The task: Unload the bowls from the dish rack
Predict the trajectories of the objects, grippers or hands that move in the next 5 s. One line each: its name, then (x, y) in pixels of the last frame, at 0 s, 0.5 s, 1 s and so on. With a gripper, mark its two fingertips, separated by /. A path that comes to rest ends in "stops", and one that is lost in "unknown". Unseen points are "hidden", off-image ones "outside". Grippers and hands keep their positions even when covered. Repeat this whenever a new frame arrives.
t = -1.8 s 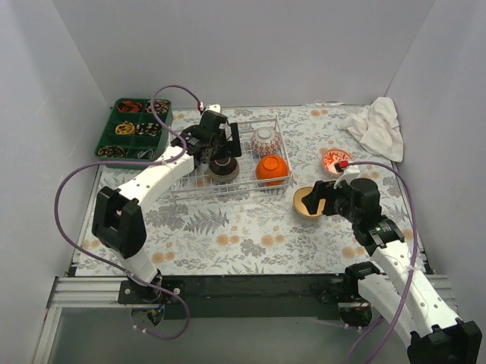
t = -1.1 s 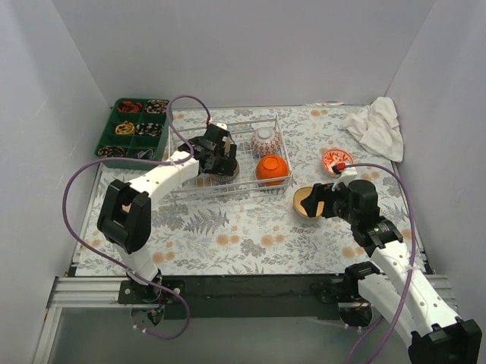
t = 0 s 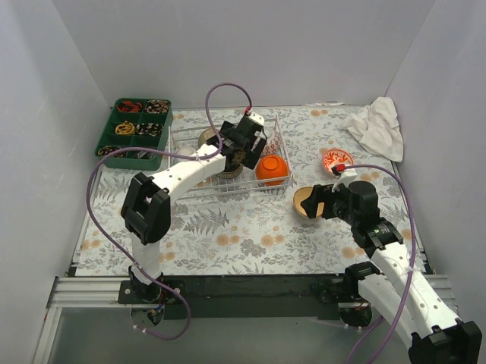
dark patterned bowl with cream inside: (229, 165) (230, 166) (231, 168) (231, 168) hidden hidden hidden (245, 155) (243, 154) (224, 150) (240, 152)
robot's left gripper: (222, 147)/(246, 159) (223, 154)/(244, 167) (213, 159)/(234, 172) (210, 162)/(231, 175) (207, 164)/(225, 179) (208, 164)/(225, 178) (213, 161)/(231, 174) (219, 158)/(232, 166) (221, 155)/(237, 162) (214, 141)/(233, 138) (232, 153)/(246, 146)
robot's right gripper: (301, 202)/(321, 198) (301, 203)/(321, 199) (301, 205)/(321, 201) (301, 205)/(321, 201) (301, 205)/(321, 202) (301, 205)/(321, 202) (300, 205)/(320, 201) (300, 206)/(320, 201) (297, 207)/(315, 202) (282, 194)/(296, 183) (254, 178)/(265, 161)

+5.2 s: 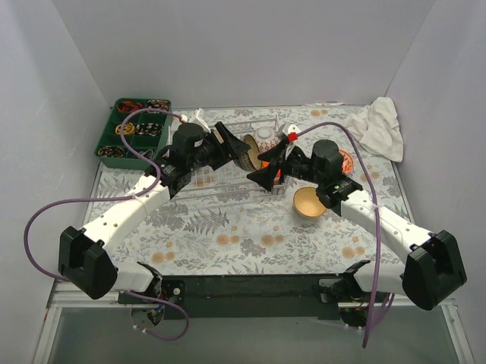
dark patterned bowl with cream inside: (247, 152) (253, 154) (257, 157) hidden (319, 188) (316, 197) stops
robot's left gripper: (236, 155)/(249, 146) (240, 159)/(251, 149) (221, 140)/(243, 134) (172, 142)/(202, 140) (154, 139)/(186, 135) (152, 139)/(185, 135) (152, 138)/(185, 135) (153, 138)/(186, 135) (155, 140)/(187, 137) (166, 143)/(197, 142) (169, 145)/(199, 145)
robot's right gripper: (246, 175)/(257, 157) (243, 170)/(243, 170) (257, 175)/(258, 175) (298, 181)/(298, 180) (302, 195)/(302, 195) (297, 206)/(303, 203) (296, 209)/(300, 208) (297, 206)/(297, 205) (297, 207)/(301, 205) (277, 175)/(294, 167) (252, 167)/(267, 156)

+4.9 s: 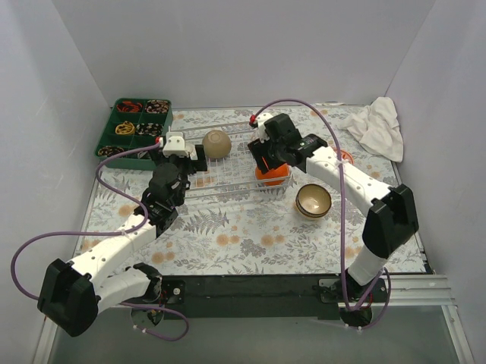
tan bowl with black inside: (216, 143) (216, 143) (216, 143) (216, 142) (217, 141) (220, 140) (227, 146) hidden (246, 150) (244, 154) (239, 159)
robot's left gripper: (170, 145)/(200, 145) (151, 143)/(182, 137) (141, 143)/(172, 134) (141, 142)/(171, 133) (142, 142)/(172, 133) (142, 142)/(173, 133) (143, 142)/(174, 134) (153, 141)/(183, 136) (176, 142)/(204, 144) (200, 150)/(224, 155) (213, 156)/(232, 161)
robot's right gripper: (258, 167)/(273, 157) (233, 163)/(245, 144) (215, 160)/(221, 138) (214, 161)/(214, 139) (212, 157)/(213, 135) (213, 153)/(215, 137) (219, 158)/(224, 142) (220, 150)/(231, 134) (232, 146)/(247, 137) (239, 148)/(253, 143) (240, 153)/(251, 149)

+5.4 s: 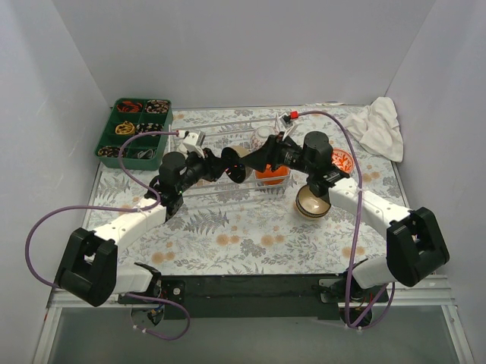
tan bowl with black inside: (236, 164) (235, 164) (231, 163) (228, 163) (225, 161) (237, 164) (280, 165) (315, 188) (316, 195) stops
robot's left gripper: (225, 160)/(228, 161) (228, 160)/(230, 161) (216, 160)/(218, 161) (212, 160)/(214, 160) (208, 157)/(210, 157) (191, 144)/(216, 146) (185, 138)/(214, 141) stops
robot's right gripper: (241, 158)/(249, 154) (247, 161)/(256, 156) (257, 159)/(274, 151) (235, 154)/(256, 145) (237, 154)/(239, 152) (246, 158)/(247, 158) (300, 160)/(301, 160) (331, 192)/(332, 192) (329, 199)/(330, 199) (324, 195)/(333, 196) (333, 196)/(333, 196)

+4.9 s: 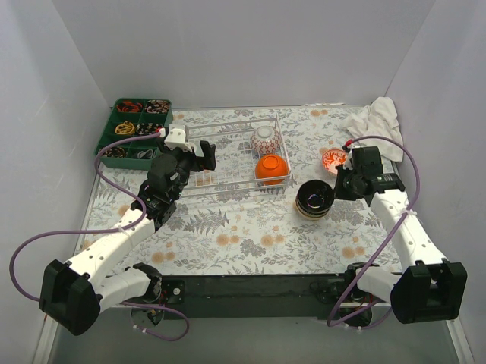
pale green bowl: hidden hidden hidden hidden hidden hidden hidden hidden (211, 147) (222, 147) (235, 149)
robot's left gripper: (186, 141)/(214, 144) (188, 143)/(216, 146) (192, 137)/(219, 140) (185, 148)/(208, 156) (182, 149)/(203, 159) (185, 150)/(202, 159) (195, 148)/(210, 157) (200, 146)/(217, 152) (200, 140)/(219, 140) (213, 139)/(231, 133) (229, 149)/(243, 140)
robot's right gripper: (333, 194)/(333, 194) (331, 197)/(333, 197) (321, 189)/(340, 189) (315, 196)/(338, 192) (316, 197)/(339, 192) (318, 197)/(340, 192) (317, 197)/(339, 192) (306, 202)/(326, 195) (286, 195)/(300, 185) (263, 185)/(274, 173) (239, 170)/(247, 155)

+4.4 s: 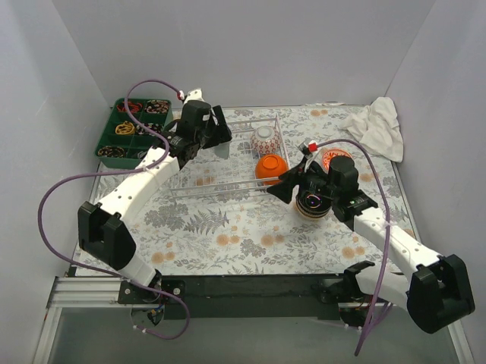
pale green bowl: (220, 147) (234, 149) (240, 149) (243, 143) hidden (339, 158) stops
robot's left gripper: (210, 138)/(229, 132) (228, 148)/(243, 139) (230, 150)/(243, 140) (216, 142)/(235, 134) (174, 140)/(203, 138) (161, 140)/(192, 137) stops
robot's right gripper: (267, 188)/(278, 176) (241, 171)/(249, 155) (236, 162)/(236, 162) (238, 158)/(238, 158) (291, 142)/(291, 142) (327, 157)/(327, 157) (328, 164)/(328, 164) (320, 158)/(333, 154) (293, 150)/(305, 144) (252, 141)/(267, 129) (250, 149)/(262, 131)

